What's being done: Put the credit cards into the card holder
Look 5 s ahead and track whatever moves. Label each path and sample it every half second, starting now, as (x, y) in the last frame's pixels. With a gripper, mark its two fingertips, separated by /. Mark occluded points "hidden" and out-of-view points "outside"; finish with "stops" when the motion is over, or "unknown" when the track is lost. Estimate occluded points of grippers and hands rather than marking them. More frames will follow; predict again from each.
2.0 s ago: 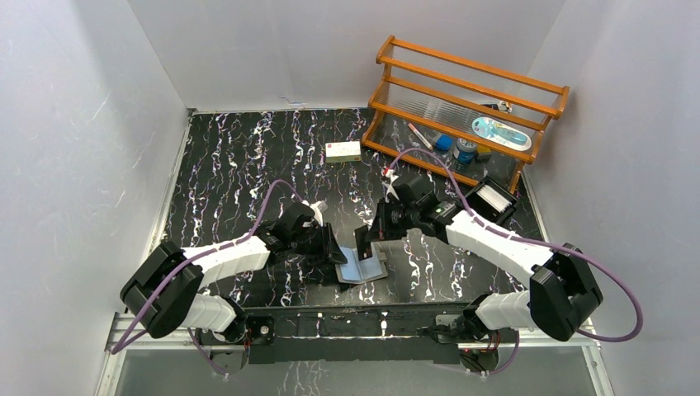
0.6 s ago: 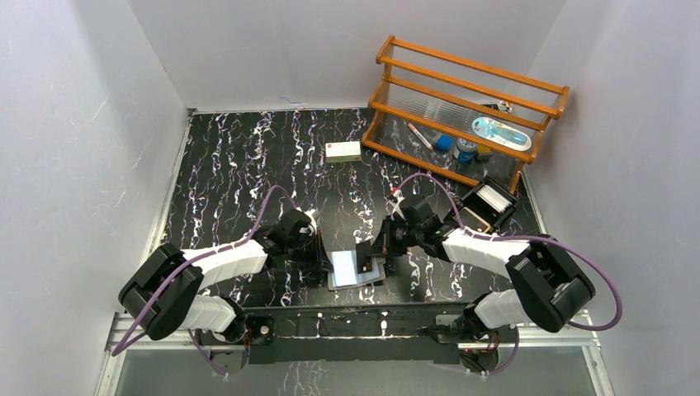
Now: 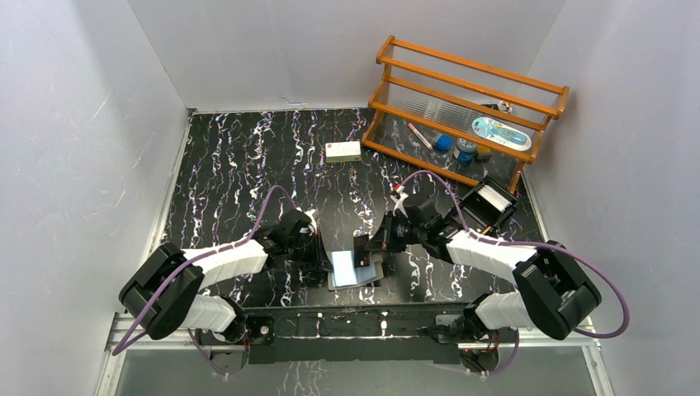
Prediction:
black credit card: (361, 252) (360, 258) (360, 261) (360, 264) (358, 265) (355, 266) (354, 266) (348, 268) stops
robot's right gripper: (366, 247)/(366, 247) (366, 254)/(366, 254) (365, 257)/(365, 257) (365, 260)/(365, 260) (365, 262)/(365, 262) (359, 261)/(360, 262) (362, 259)/(369, 259) (351, 266)/(357, 266) (353, 259)/(360, 258) (405, 202)/(418, 199) (467, 194)/(479, 189)

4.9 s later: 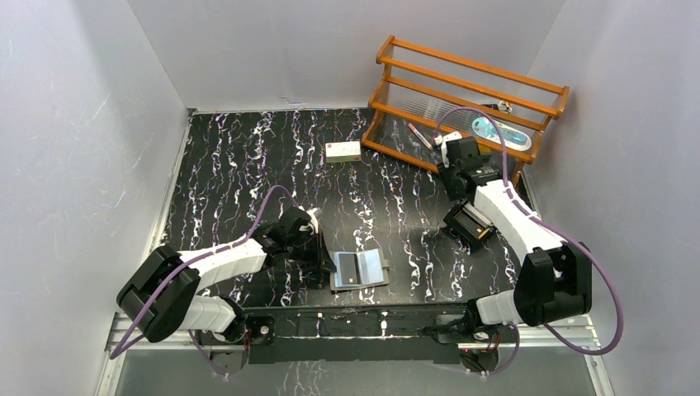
robot's right gripper: (456, 192)/(469, 188) (474, 203)/(487, 198) (470, 211)/(484, 206) (472, 215)/(486, 208) (466, 213)/(480, 206) (477, 211)/(489, 204) (478, 204)/(488, 198) (483, 201)/(495, 192) (485, 199)/(495, 191) (487, 198)/(493, 193) (489, 195)/(490, 195)

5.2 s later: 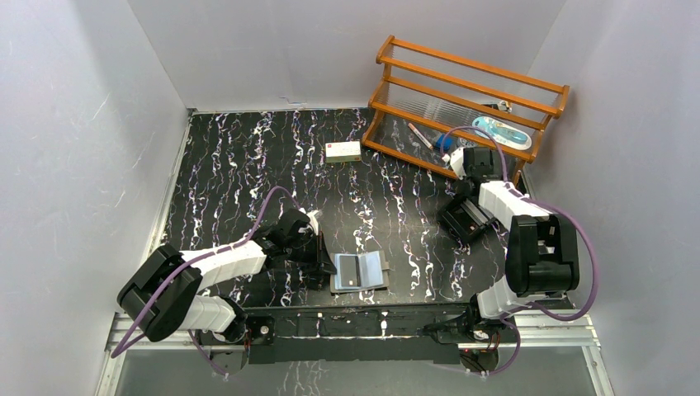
silver credit card: hidden hidden (396, 185) (370, 204) (353, 229) (344, 257) (347, 265) (348, 270) (350, 272) stops
robot's left gripper: (335, 271)/(336, 271) (328, 264)/(336, 262) (334, 241)/(346, 238) (349, 224)/(357, 221) (355, 219)/(356, 219) (340, 251)/(341, 251) (343, 264)/(344, 263) (344, 267)/(345, 267) (346, 271)/(347, 270) stops
robot's right gripper: (489, 195)/(490, 195) (481, 170)/(481, 170) (402, 178)/(402, 178) (372, 199)/(372, 199) (364, 213)/(365, 213) (372, 234)/(379, 236) (373, 254)/(379, 255) (376, 261)/(379, 261) stops

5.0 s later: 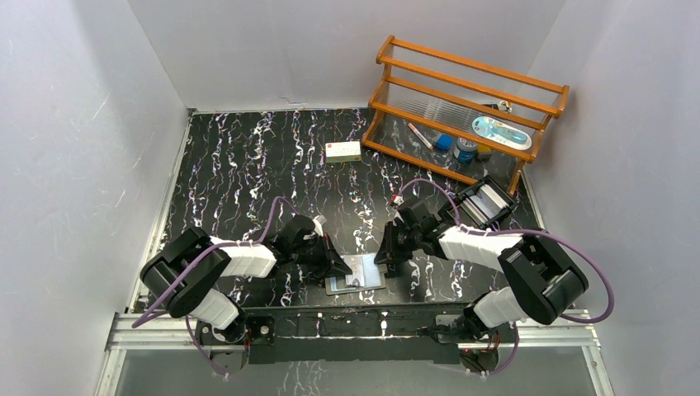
silver credit card: (353, 272) (356, 272) (355, 272) (362, 272) stops
robot's left gripper: (351, 272)/(352, 271) (354, 272)/(359, 269) (347, 269)/(356, 265) (358, 271)/(367, 268) (356, 271)/(369, 268) (335, 267)/(354, 263) (333, 266)/(353, 262) (332, 267)/(353, 263) (342, 268)/(363, 263) (345, 269)/(366, 264) (330, 269)/(353, 264)

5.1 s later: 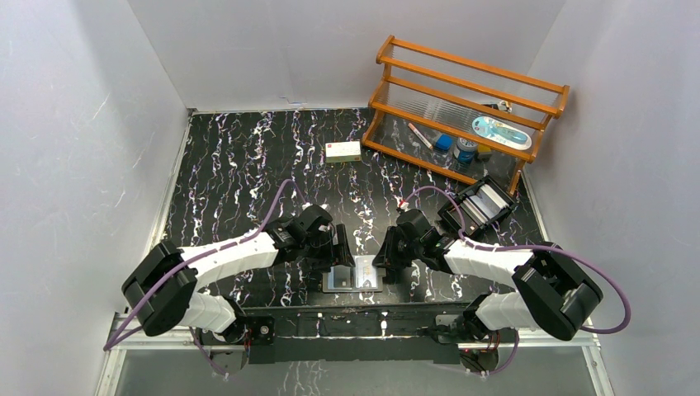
robot's left gripper: (330, 269)/(354, 264) (333, 268)/(356, 263) (338, 268)/(361, 263) (348, 267)/(368, 260) (358, 263)/(377, 256) (346, 264)/(368, 258) (330, 271)/(355, 264) (333, 269)/(357, 263) (333, 270)/(358, 263) (347, 265)/(369, 258) (350, 266)/(371, 258)
robot's right gripper: (374, 261)/(378, 262) (374, 262)/(378, 263) (374, 262)/(377, 263) (373, 262)/(376, 263) (372, 261)/(375, 262) (372, 261)/(376, 262) (376, 260)/(382, 261) (373, 257)/(377, 258) (365, 264)/(368, 264) stops

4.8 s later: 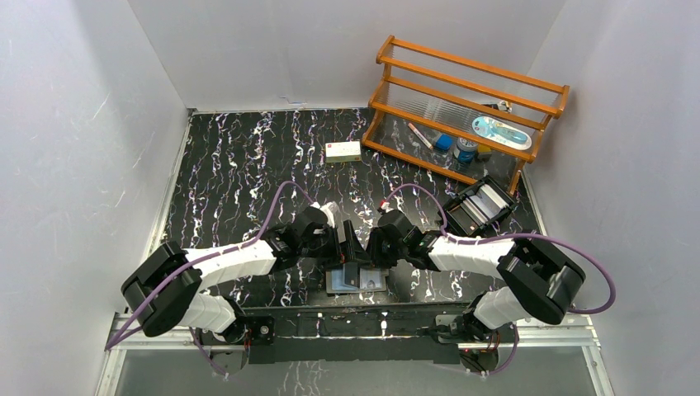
robot's left gripper: (349, 266)/(370, 259) (350, 265)/(371, 258) (358, 259)/(370, 255) (356, 262)/(368, 259) (332, 269)/(351, 264) (335, 270)/(355, 265) (344, 266)/(362, 261) (347, 265)/(365, 259) (345, 267)/(359, 263) (324, 265)/(340, 261) (318, 256)/(339, 254)
robot's right gripper: (360, 264)/(362, 264) (359, 264)/(363, 265) (363, 261)/(367, 262) (374, 252)/(378, 253) (361, 267)/(363, 267) (359, 266)/(361, 266) (358, 266)/(360, 266) (364, 263)/(368, 264) (381, 252)/(388, 254) (402, 209)/(420, 209) (467, 184)/(484, 180)

